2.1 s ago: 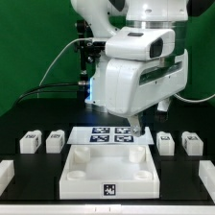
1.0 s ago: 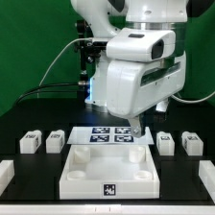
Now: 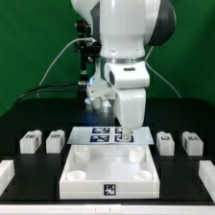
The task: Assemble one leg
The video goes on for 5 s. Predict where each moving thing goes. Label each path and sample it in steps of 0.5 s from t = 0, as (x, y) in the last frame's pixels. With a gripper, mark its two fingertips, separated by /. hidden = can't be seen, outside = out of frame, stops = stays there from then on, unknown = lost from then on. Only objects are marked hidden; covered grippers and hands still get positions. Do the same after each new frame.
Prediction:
white square tabletop: (110, 171) (110, 171) (110, 171) (110, 172) (112, 174) (114, 175) (122, 178) (147, 186) (162, 188) stops
gripper: (125, 139)/(118, 127) (110, 149)/(106, 136) (112, 162)/(110, 147) (109, 161)/(108, 151) (108, 157)/(108, 155) (108, 157)/(108, 155) (119, 159)/(118, 158) (140, 168)/(139, 166) (155, 169)/(154, 167) (155, 172)/(153, 164) (156, 178)/(151, 159)

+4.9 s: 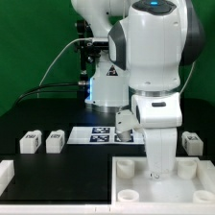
white table leg with tags: (192, 143) (192, 143) (192, 143) (192, 143) (192, 143) (192, 143) (192, 143) (192, 143) (192, 143) (194, 144) (199, 143)
gripper: (156, 177)/(152, 160) (156, 178)/(151, 159) (156, 158)/(154, 142) (182, 140)/(197, 129) (185, 138)/(213, 131) (196, 133)/outside (185, 132)/(213, 130) (186, 131)/(213, 132) (186, 134)/outside (188, 142)/outside (192, 142)/(209, 142)

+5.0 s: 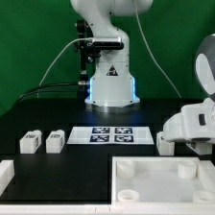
white table leg with tags: (199, 143) (199, 143) (200, 143) (193, 116) (196, 102) (195, 103) (195, 103) (198, 130) (201, 159) (204, 168) (206, 174)
gripper: (192, 142)/(209, 142) (195, 142)/(207, 142) (195, 142)/(207, 142) (186, 115)/(200, 114) (187, 100)/(202, 100) (179, 99)/(197, 97) (183, 99)/(202, 96) (185, 120)/(204, 118) (189, 154)/(208, 151) (193, 162)/(212, 159) (196, 169)/(213, 166)

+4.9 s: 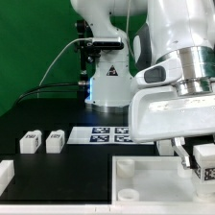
white table leg with tags: (206, 174) (205, 174) (202, 173) stops
gripper: (195, 168)/(213, 165) (196, 169)/outside (188, 169)/outside (183, 170)/outside (182, 164)/outside (171, 157)/outside (182, 164)/outside (192, 164)/outside (195, 163)/outside (193, 163)/(211, 167) (197, 162)/(205, 169)

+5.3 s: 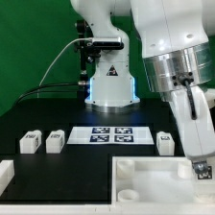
white table leg with tags: (204, 173) (204, 173) (204, 173) (204, 174) (205, 174) (207, 175) (208, 176) (209, 176) (206, 175) (204, 175) (206, 176)
gripper: (197, 161)/(201, 170) (198, 160)/outside (183, 165)/outside (190, 165)/outside (200, 163)/(213, 169) (204, 165)/(204, 174) (201, 161)/(211, 180) (190, 164)/outside (184, 168)/outside (196, 166)/(213, 172) (209, 168)/(210, 178)

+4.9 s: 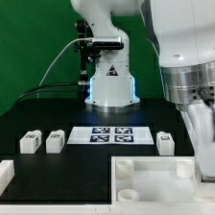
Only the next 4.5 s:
white table leg with tags: (206, 176) (207, 176) (207, 176) (207, 176) (206, 176) (201, 177) (204, 177) (204, 177) (204, 177) (206, 177)
gripper: (206, 167)/(211, 177) (210, 168)/(210, 179) (199, 163)/outside (191, 162)/outside (202, 165)/outside (202, 165)/(212, 175) (207, 167)/(212, 177) (203, 160)/outside (188, 167)/outside (195, 169)/outside

